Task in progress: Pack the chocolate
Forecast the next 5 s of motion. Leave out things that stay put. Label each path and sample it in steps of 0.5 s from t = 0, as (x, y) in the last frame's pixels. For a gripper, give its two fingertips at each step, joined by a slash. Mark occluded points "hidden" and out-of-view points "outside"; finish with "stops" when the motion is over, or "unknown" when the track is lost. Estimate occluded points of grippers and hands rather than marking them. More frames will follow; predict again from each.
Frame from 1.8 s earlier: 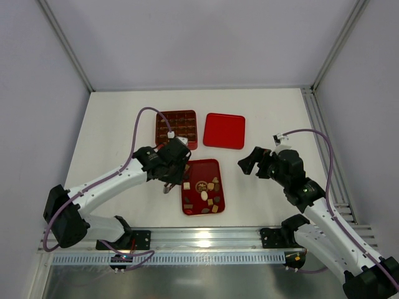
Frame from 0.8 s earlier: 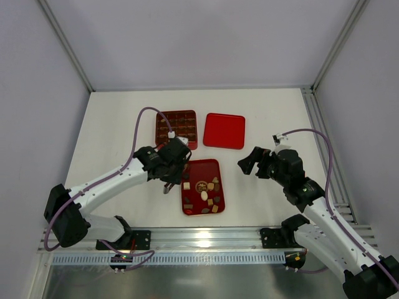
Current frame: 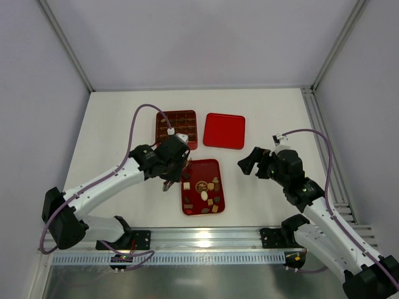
metal tongs: (177, 175) (180, 166) (181, 137) (182, 124) (183, 124) (183, 124) (178, 144) (188, 174) (197, 194) stops
caramel-coloured chocolate: (186, 163) hidden hidden hidden hidden hidden (191, 120) stops
robot's left gripper: (175, 177)/(180, 178) (178, 170)/(182, 171) (179, 137)/(184, 138) (178, 125)/(183, 126) (180, 124)/(185, 125) (179, 124)/(186, 125) (174, 142)/(182, 143) (183, 179)/(190, 182) (191, 193)/(198, 197) stops

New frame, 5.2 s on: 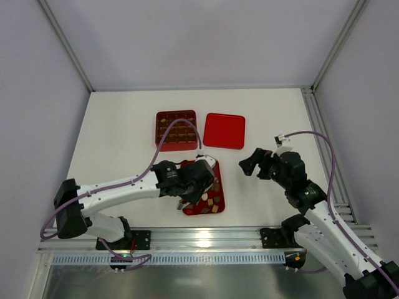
metal tongs: (196, 196) (197, 195) (196, 196) (197, 198) (197, 196) (197, 196) (198, 196) (198, 196) (197, 193) (196, 190) (193, 185)
robot's left gripper: (192, 195)/(199, 199) (193, 194)/(200, 198) (191, 195)/(199, 199) (192, 196)/(199, 201) (192, 195)/(199, 200) (191, 193)/(199, 198) (193, 195)/(200, 199) (193, 195)/(199, 199) (193, 192)/(198, 196) (191, 190)/(196, 193) (189, 186)/(194, 189)

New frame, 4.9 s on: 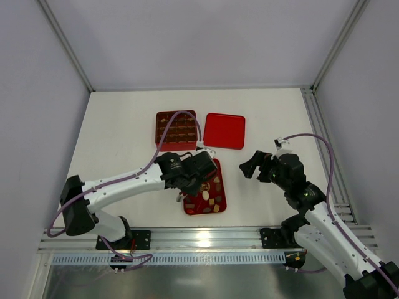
metal tongs: (195, 187) (190, 181) (183, 168) (171, 146) (163, 132) (160, 130) (157, 128) (159, 131) (169, 150) (177, 179) (177, 184)
robot's left gripper: (189, 187)/(195, 190) (185, 181)/(191, 184) (180, 171)/(186, 173) (170, 147)/(175, 148) (160, 130)/(165, 130) (155, 129)/(160, 129) (155, 130)/(161, 130) (156, 131)/(162, 131) (170, 151)/(177, 152) (175, 182)/(181, 184) (173, 188)/(180, 190)

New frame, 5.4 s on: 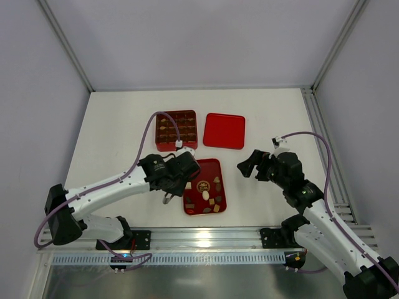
metal tongs: (177, 187) (178, 189) (180, 188) (182, 187) (182, 187) (182, 187) (183, 185) (184, 184) (185, 184) (185, 186) (186, 193)
robot's left gripper: (173, 188)/(180, 191) (174, 189)/(181, 192) (177, 188)/(184, 191) (180, 188)/(187, 192) (179, 188)/(186, 192) (179, 189)/(186, 192) (182, 186)/(188, 189) (183, 184)/(188, 186) (182, 183)/(188, 186) (183, 186)/(189, 189) (182, 192)/(189, 196)

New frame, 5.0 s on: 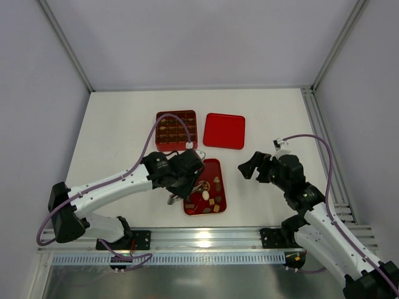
metal tongs: (186, 193) (186, 195) (186, 196) (186, 197) (185, 194) (185, 191) (185, 189) (183, 177) (175, 150) (167, 133) (165, 128)
dark chocolate: (200, 189) (200, 189) (200, 189) (201, 189) (200, 187) (201, 184) (201, 182) (199, 168) hidden hidden hidden
robot's left gripper: (182, 192)/(189, 196) (182, 195)/(189, 198) (182, 195)/(189, 199) (181, 197)/(187, 200) (182, 195)/(187, 198) (183, 191)/(187, 194) (183, 189)/(188, 192) (181, 178)/(186, 180) (174, 151)/(179, 153) (164, 132)/(169, 132) (163, 131)/(168, 131)

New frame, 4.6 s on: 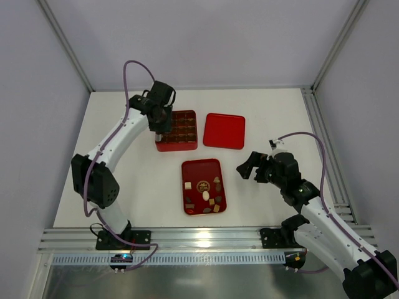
metal tongs: (164, 128) (165, 128) (165, 128) (165, 128) (166, 126) (168, 129) (178, 158) (180, 189) (181, 196) (182, 196) (184, 198)
robot's left gripper: (163, 131)/(168, 131) (164, 131)/(169, 131) (163, 130)/(168, 131) (163, 131)/(169, 131) (163, 129)/(169, 129) (164, 129)/(171, 129) (175, 159)/(182, 161) (176, 188)/(183, 191) (175, 193)/(183, 196) (174, 194)/(183, 198) (178, 197)/(186, 200)

